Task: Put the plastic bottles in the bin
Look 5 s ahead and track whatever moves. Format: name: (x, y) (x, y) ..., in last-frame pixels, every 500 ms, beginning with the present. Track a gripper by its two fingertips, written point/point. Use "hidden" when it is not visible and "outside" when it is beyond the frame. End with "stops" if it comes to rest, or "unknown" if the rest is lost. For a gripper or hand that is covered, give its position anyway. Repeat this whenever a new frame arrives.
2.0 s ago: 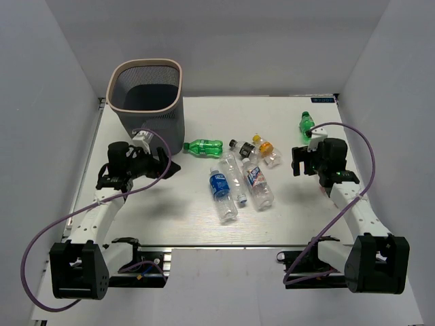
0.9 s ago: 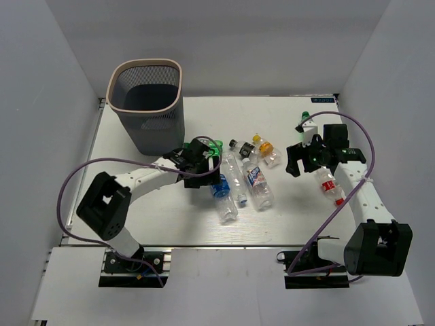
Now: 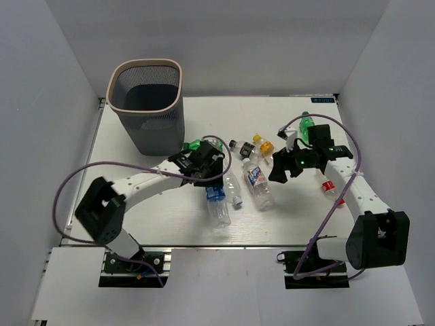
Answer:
clear bottle with blue label: (216, 199) (213, 96) (142, 75) (146, 97) (162, 122) stops
clear bottle with blue-orange label: (258, 184) (258, 184) (258, 184) (258, 183) (252, 163) (224, 103) (169, 74) (153, 89) (151, 124) stops
clear unlabelled bottle: (230, 181) (216, 184) (217, 183) (229, 180) (228, 180) (221, 183) (223, 182) (226, 180) (227, 180) (223, 182) (222, 165)
robot's left gripper: (209, 183)/(222, 184) (198, 71)/(217, 71) (116, 50)/(133, 44) (115, 63)/(140, 57) (176, 136)/(197, 138) (184, 194)/(203, 194) (185, 196)/(203, 194) (193, 187)/(210, 185) (211, 181)/(231, 178) (210, 183)/(230, 179) (222, 169)/(236, 169)
robot's right gripper: (269, 178)/(281, 169) (259, 182)/(271, 173) (255, 185)/(268, 175) (253, 191)/(267, 181) (257, 187)/(268, 179) (215, 102)/(225, 90) (158, 83)/(165, 68) (147, 93)/(159, 77) (202, 44)/(203, 43) (291, 141)/(301, 139) (303, 146)/(324, 144)

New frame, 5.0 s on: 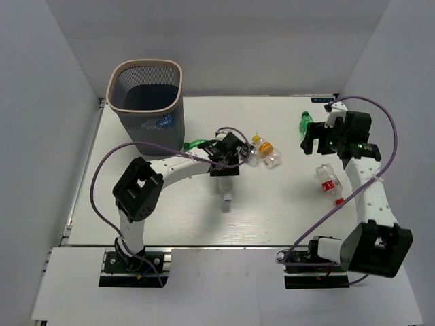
clear unlabelled bottle: (226, 175) (184, 67) (156, 75) hidden hidden hidden hidden hidden hidden hidden hidden
clear bottle with red label: (330, 185) (330, 185) (330, 185) (330, 184) (325, 176) (292, 118) (215, 69) (162, 62) hidden hidden hidden
robot's left gripper: (221, 173)/(235, 172) (175, 55)/(192, 49) (131, 71)/(155, 62) (190, 93)/(210, 95) (214, 164)/(232, 170) (205, 203)/(222, 210) (203, 207)/(221, 215) (202, 207)/(220, 215) (203, 206)/(221, 213) (211, 204)/(229, 210) (215, 201)/(233, 207)
robot's right gripper: (302, 145)/(323, 143) (327, 164)/(329, 164) (320, 174)/(341, 175) (323, 186)/(343, 184) (325, 186)/(335, 183) (296, 126)/(305, 115) (192, 67)/(199, 51) (144, 77)/(152, 62) (155, 68)/(167, 54) (307, 69)/(325, 68) (313, 119)/(332, 119)

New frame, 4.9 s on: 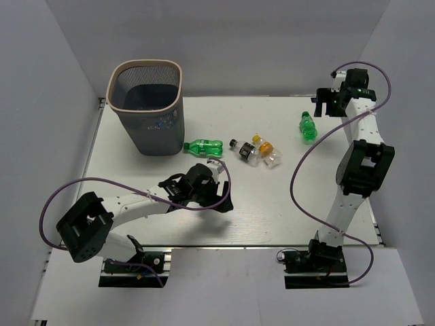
green bottle: (308, 128) (306, 126) (302, 123) (265, 98) (193, 83) (145, 89) (141, 101) stops
robot's left gripper: (215, 201)/(232, 207) (214, 202)/(232, 208) (213, 201)/(231, 207) (210, 204)/(229, 210) (208, 205)/(226, 211) (207, 203)/(225, 210) (219, 183)/(238, 189) (226, 154)/(247, 148) (215, 151)/(233, 140) (205, 153)/(222, 142) (216, 149)/(234, 144)
robot's right gripper: (315, 115)/(335, 115) (303, 128)/(320, 128) (298, 133)/(310, 133) (254, 93)/(262, 83) (171, 80)/(176, 65) (141, 94)/(150, 74) (193, 47)/(193, 47) (303, 91)/(319, 88) (315, 128)/(329, 126) (319, 134)/(332, 134) (325, 139)/(337, 140)

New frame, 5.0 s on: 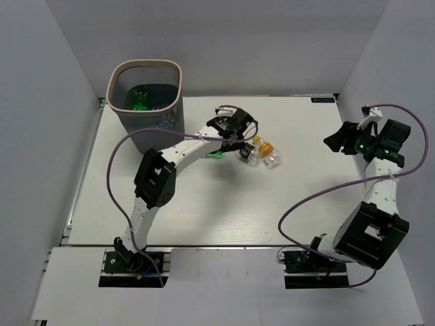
green bottle with label: (204, 149) (204, 149) (204, 149) (203, 151) (210, 119) (199, 66) hidden (154, 122) stops
small bottle with orange label: (267, 151) (267, 151) (267, 151) (267, 151) (267, 151) (267, 151) (267, 151) (267, 151) (268, 147) (267, 141) (233, 93)
robot's left gripper: (216, 150)/(235, 147) (213, 133)/(226, 149) (210, 130)/(217, 149) (209, 141)/(215, 158) (222, 142)/(227, 154) (214, 46)/(231, 56) (135, 45)/(158, 43) (154, 44)/(181, 48) (215, 148)/(230, 156) (215, 179)/(229, 185) (213, 194)/(227, 200)
robot's right gripper: (325, 139)/(337, 140) (325, 142)/(336, 143) (325, 146)/(336, 147) (325, 145)/(336, 147) (314, 148)/(324, 147) (287, 153)/(289, 152) (272, 157)/(283, 151) (264, 152)/(278, 144) (265, 152)/(280, 144) (267, 153)/(276, 147) (223, 86)/(231, 73)

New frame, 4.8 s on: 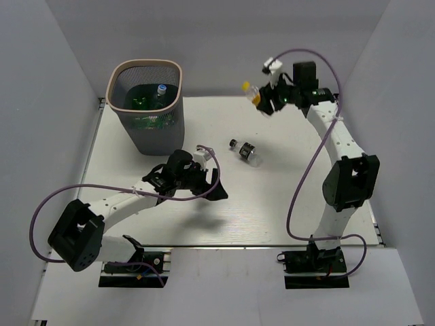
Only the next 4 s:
small bottle with orange label: (258, 98) (190, 83) (149, 95) (147, 122) stops
small bottle with black label: (247, 151) (246, 151) (246, 151) (246, 151) (246, 151) (243, 151) (237, 149) (212, 118) (164, 63)
robot's left gripper: (213, 190)/(227, 196) (213, 195)/(227, 201) (214, 193)/(225, 197) (222, 178)/(237, 178) (230, 160)/(246, 149) (201, 186)/(221, 186) (192, 192)/(212, 192) (189, 202)/(208, 202) (192, 201)/(210, 201)
robot's right gripper: (256, 108)/(265, 99) (169, 80)/(174, 64) (147, 94)/(156, 78) (216, 39)/(225, 32) (257, 131)/(270, 121) (245, 157)/(255, 146) (245, 159)/(252, 150) (236, 131)/(243, 120) (167, 72)/(175, 55)

